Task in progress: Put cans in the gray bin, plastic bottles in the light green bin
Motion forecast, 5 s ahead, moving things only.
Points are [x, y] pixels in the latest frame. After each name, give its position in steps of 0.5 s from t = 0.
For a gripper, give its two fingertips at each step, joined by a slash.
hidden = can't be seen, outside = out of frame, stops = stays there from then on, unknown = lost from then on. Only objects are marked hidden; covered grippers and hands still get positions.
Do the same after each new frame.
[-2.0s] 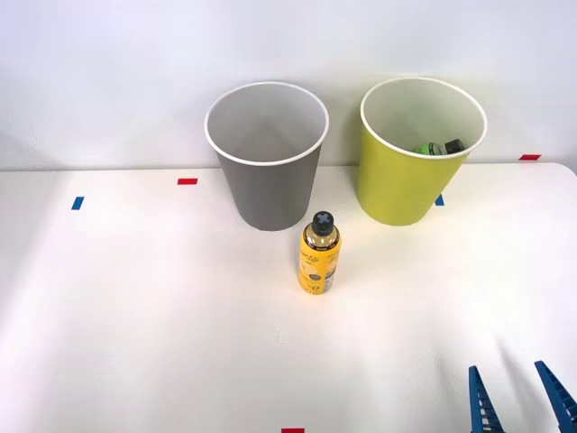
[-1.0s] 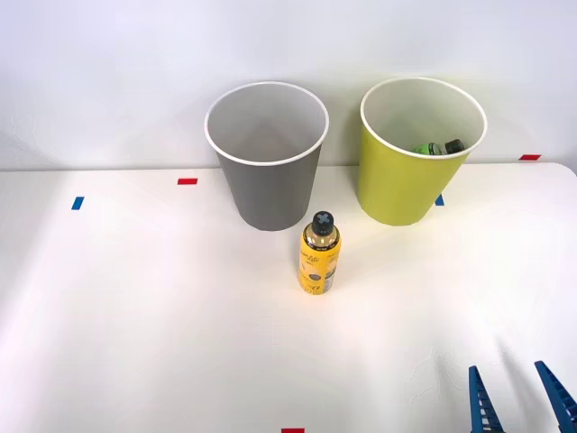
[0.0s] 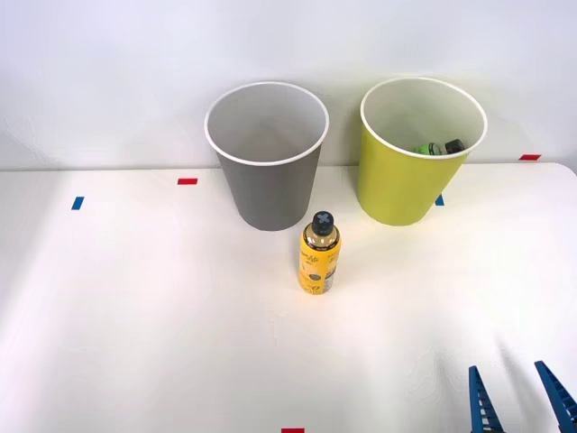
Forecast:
robot's right gripper: [477, 372]/[537, 367] [477, 372]/[537, 367] [477, 372]/[537, 367] [472, 381]/[532, 368] [410, 352]/[469, 324] [356, 301]/[409, 271] [317, 279]/[368, 249] [295, 254]/[343, 226] [284, 241]/[332, 215] [288, 248]/[336, 223] [286, 246]/[334, 221]

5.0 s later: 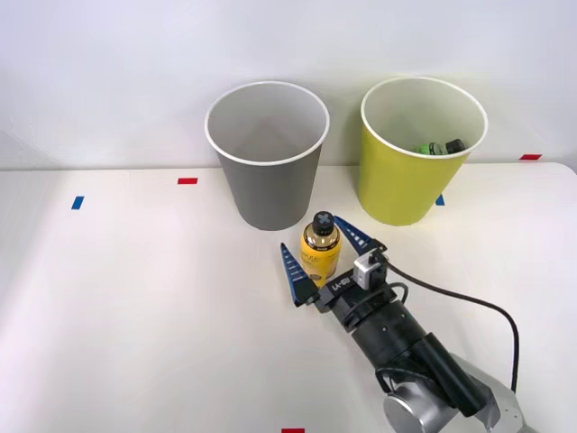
yellow plastic bottle with black cap: [319, 255] [341, 261] [362, 268] [386, 271] [441, 235] [449, 134] [445, 64] [440, 57] [437, 55] [433, 57] [424, 123]
robot's right gripper: [286, 246]/[334, 221] [304, 239]/[322, 228] [318, 238]/[328, 233] [376, 249]/[388, 244] [424, 209]/[437, 207] [437, 104]/[449, 105] [439, 32]/[451, 35] [432, 31]/[445, 32] [428, 30]/[441, 30] [416, 28]/[450, 29] [405, 23]/[463, 29]

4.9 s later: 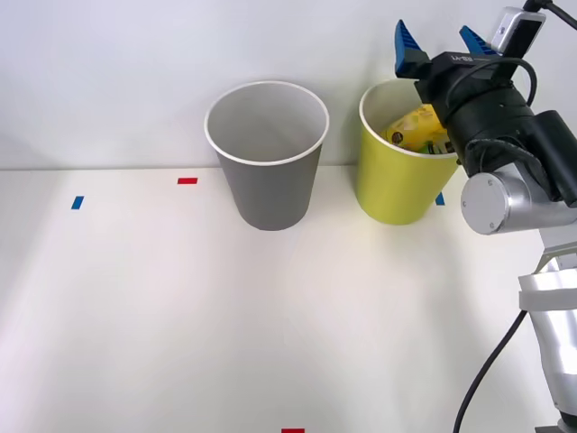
robot's right gripper: [404, 24]/[463, 29] [412, 27]/[470, 35] [464, 72]/[526, 81] [502, 169]/[567, 180] [498, 235]/[565, 245] [503, 267]/[573, 279] [500, 304]/[561, 322] [469, 334]/[535, 345] [460, 350]/[531, 354] [457, 354]/[530, 363] [464, 367]/[535, 379]

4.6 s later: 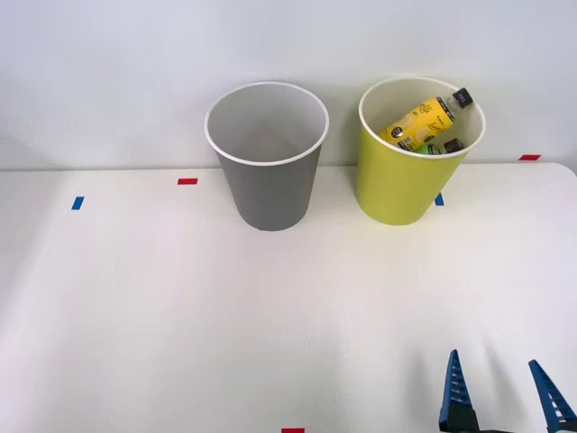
robot's right gripper: [458, 355]/[530, 365] [465, 370]/[537, 382] [459, 386]/[531, 397] stops

